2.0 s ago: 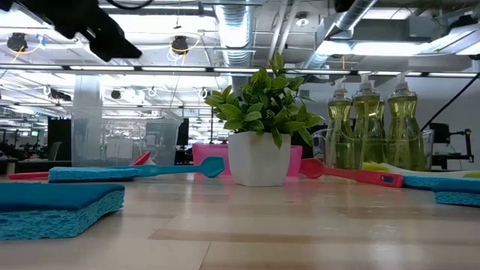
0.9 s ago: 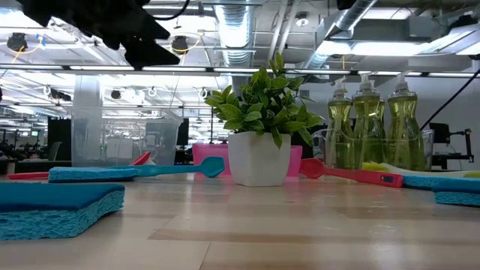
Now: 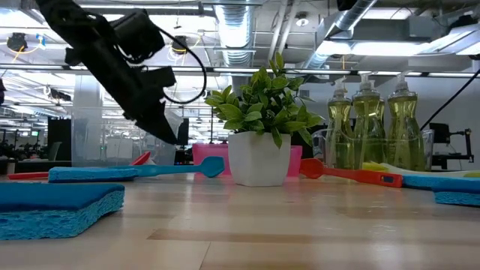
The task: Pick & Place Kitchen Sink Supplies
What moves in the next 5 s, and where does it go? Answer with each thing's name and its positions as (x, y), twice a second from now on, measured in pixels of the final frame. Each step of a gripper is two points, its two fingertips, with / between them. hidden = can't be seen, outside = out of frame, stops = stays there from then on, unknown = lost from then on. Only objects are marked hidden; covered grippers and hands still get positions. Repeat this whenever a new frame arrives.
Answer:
blue dish brush: (169, 169) (169, 169) (169, 169) (169, 169) (169, 169) (169, 169) (169, 169) (169, 169) (170, 169) (168, 152) (162, 110)
red dish brush: (84, 170) (84, 170) (84, 170) (84, 170) (84, 170) (84, 170) (84, 170) (75, 170) stops
left gripper: (175, 145)/(178, 140) (182, 162)/(186, 156) (178, 177)/(179, 169) (182, 168)/(187, 160) (184, 167)/(188, 160) (185, 167)/(189, 161) (185, 168)/(190, 162) (188, 175)/(194, 169) (190, 173)/(194, 169) (186, 153)/(189, 149) (176, 108)/(177, 105)

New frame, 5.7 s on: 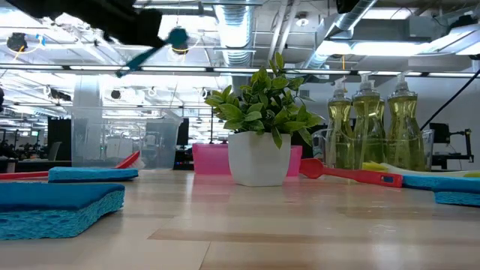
blue dish brush: (153, 52) (143, 76) (129, 163) stops
red dish brush: (73, 170) (73, 170) (73, 170) (73, 170) (73, 170) (73, 170) (73, 170) (73, 170) (73, 170) (75, 170) (89, 157)
left gripper: (162, 46)/(160, 42) (153, 78)/(161, 66) (151, 101)/(166, 86) (143, 83)/(159, 70) (131, 116)/(141, 106) (119, 149)/(123, 142) (113, 162)/(117, 156) (109, 170)/(114, 164) (110, 175)/(115, 169) (116, 174)/(120, 169) (128, 159)/(131, 155)

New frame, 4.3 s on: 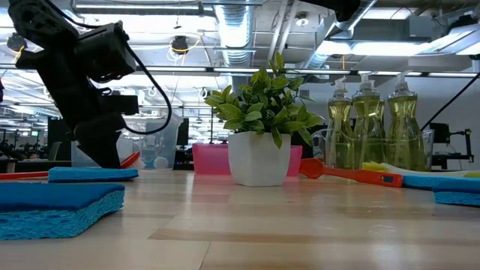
red dish brush: (73, 170) (77, 170) (107, 137) (129, 85) (135, 45) (140, 70) (145, 107) (131, 153) (128, 162) stops
left gripper: (115, 175)/(119, 169) (119, 174)/(121, 170) (142, 136)/(145, 133) (155, 79)/(158, 75) (149, 41)/(152, 35) (145, 75)/(155, 63) (150, 91)/(166, 75) (152, 86)/(169, 68) (166, 73)/(177, 55) (182, 56)/(186, 41) (194, 43)/(193, 30)
right gripper: (301, 0)/(307, 0) (301, 0)/(307, 0) (301, 0)/(307, 0) (301, 0)/(307, 0) (301, 0)/(307, 0) (299, 2)/(304, 0) (298, 17)/(300, 11) (307, 47)/(304, 38) (331, 86)/(332, 78) (359, 129)/(366, 121) (383, 164)/(395, 157)

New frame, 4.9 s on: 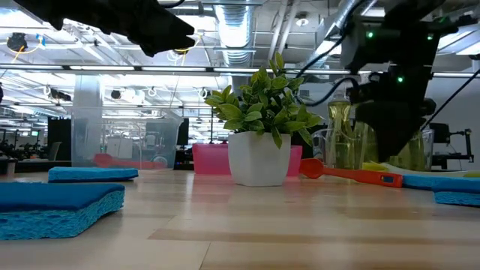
yellow-green and white dish brush: (437, 173) (437, 173) (437, 172) (432, 164) (419, 143) (395, 100) (360, 38) (300, 12) (253, 15) (237, 20) (234, 21)
left gripper: (194, 43)/(193, 30) (194, 43)/(193, 30) (194, 43)/(193, 30) (194, 43)/(193, 30) (195, 43)/(194, 30) (193, 33)/(192, 23) (189, 9)/(186, 6) (209, 0)/(204, 0) (234, 1)/(227, 0) (248, 3)/(238, 0) (252, 6)/(243, 1)
right gripper: (381, 163)/(393, 155) (393, 171)/(402, 165) (404, 177)/(409, 173) (399, 169)/(403, 165) (378, 139)/(382, 136) (360, 110)/(365, 107) outside outside outside outside outside

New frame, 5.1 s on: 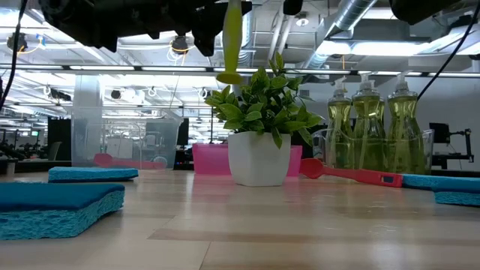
yellow-green and white dish brush: (234, 21) (235, 22) (235, 22) (235, 22) (235, 22) (233, 13) (206, 6) (179, 2) (177, 3) (175, 4) (174, 5)
left gripper: (252, 7)/(243, 1) (250, 2)/(245, 0) (250, 2)/(245, 0) (250, 2)/(245, 0) (250, 2)/(245, 0) (243, 0)/(238, 0) (212, 0)/(207, 0) (183, 0)/(177, 0) (181, 0)/(174, 0) (179, 0)/(172, 0) (177, 0)/(170, 0)

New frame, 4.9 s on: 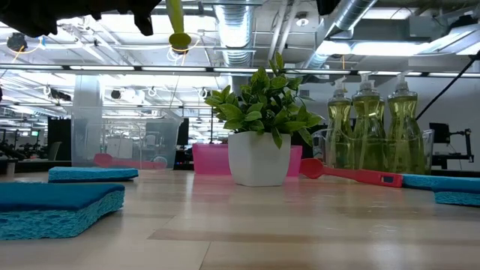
yellow-green and white dish brush: (174, 5) (175, 7) (182, 8) (177, 16) (157, 47) (147, 76) (144, 94) (141, 99) (139, 108) (131, 134) (131, 135)
left gripper: (177, 0)/(170, 0) (178, 0)/(171, 0) (183, 0)/(177, 0) (182, 10)/(176, 8) (158, 51)/(163, 42) (142, 87)/(156, 76) (138, 105)/(155, 97) (137, 105)/(155, 96) (137, 106)/(156, 96) (140, 105)/(159, 93) (152, 94)/(170, 79)
right gripper: outside (271, 16)/(269, 2) (277, 13)/(277, 1) (282, 15)/(282, 2) (281, 17)/(281, 4) stops

